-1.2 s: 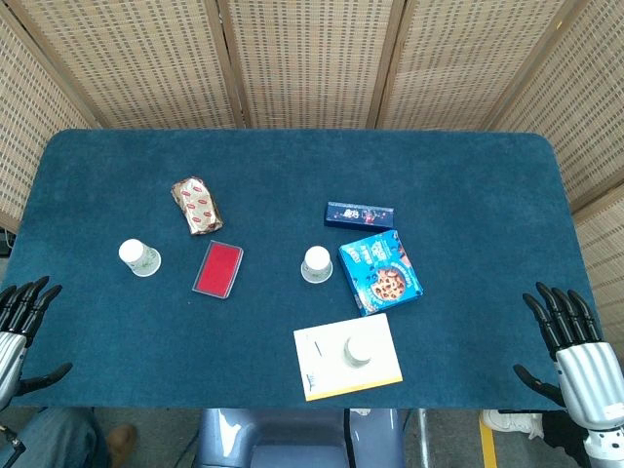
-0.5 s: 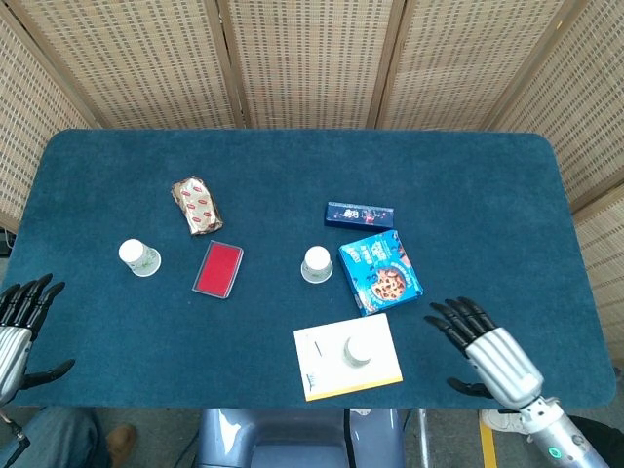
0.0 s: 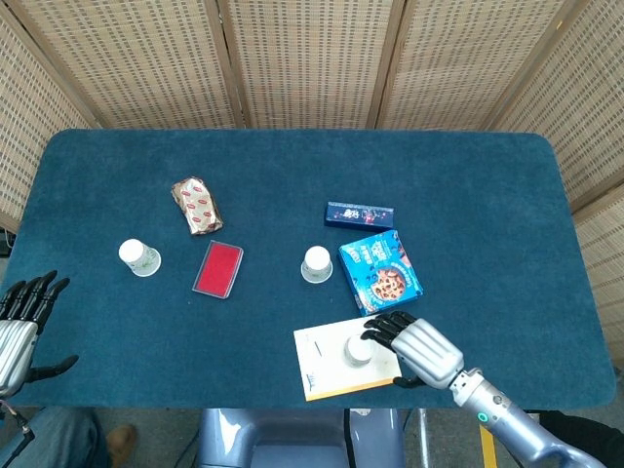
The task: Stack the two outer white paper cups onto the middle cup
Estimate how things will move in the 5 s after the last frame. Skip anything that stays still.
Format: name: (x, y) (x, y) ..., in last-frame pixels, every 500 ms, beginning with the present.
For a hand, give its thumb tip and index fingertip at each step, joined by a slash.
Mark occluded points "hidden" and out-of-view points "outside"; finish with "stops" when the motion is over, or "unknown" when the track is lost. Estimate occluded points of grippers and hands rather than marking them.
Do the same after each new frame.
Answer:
white paper cup: (359, 350) (359, 350) (349, 345) (329, 300) (316, 262) (315, 254) (317, 259) stops
left robot hand: (77, 357)/(68, 280) (78, 356)/(69, 278) (78, 354)/(69, 277) (78, 348)/(69, 272) (78, 342)/(68, 267) (79, 340)/(69, 265) (79, 341)/(69, 266) (79, 325)/(73, 252) (85, 300)/(87, 231) (111, 282)/(124, 223) (127, 275)/(138, 228)
right robot hand: (394, 380)/(361, 336) (369, 367)/(345, 334) (355, 357)/(338, 332) (334, 311)/(320, 288) (318, 271)/(305, 249) (315, 261)/(304, 241) (318, 274)/(295, 226) (355, 278)/(320, 216) (416, 282)/(383, 224) (477, 324)/(463, 260) (485, 325)/(478, 260)

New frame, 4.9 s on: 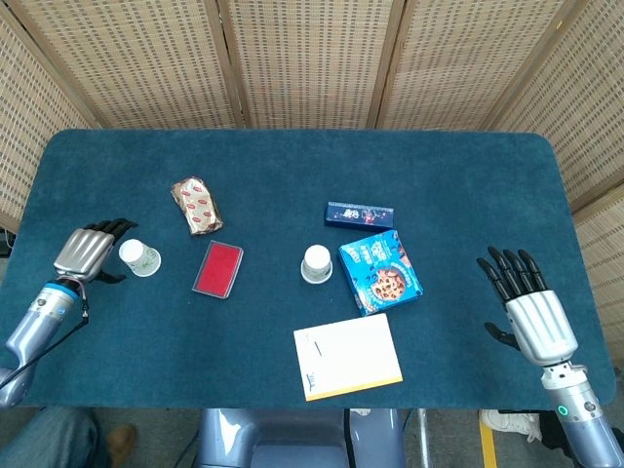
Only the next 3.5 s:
white paper cup: (140, 257) (140, 257) (158, 244) (259, 238) (314, 250) (317, 254) (317, 260) (317, 260)
left robot hand: (126, 277)/(137, 225) (134, 267)/(139, 237) (148, 255)/(155, 225) (245, 249)/(264, 219) (302, 257)/(326, 229) (306, 261)/(338, 222) (275, 256)/(310, 196) (232, 242)/(254, 174)
right robot hand: (486, 325)/(478, 259) (485, 325)/(478, 260) (487, 324)/(481, 258) (497, 319)/(496, 252) (505, 314)/(508, 246) (507, 313)/(511, 244) (504, 316)/(507, 246) (502, 318)/(503, 249)

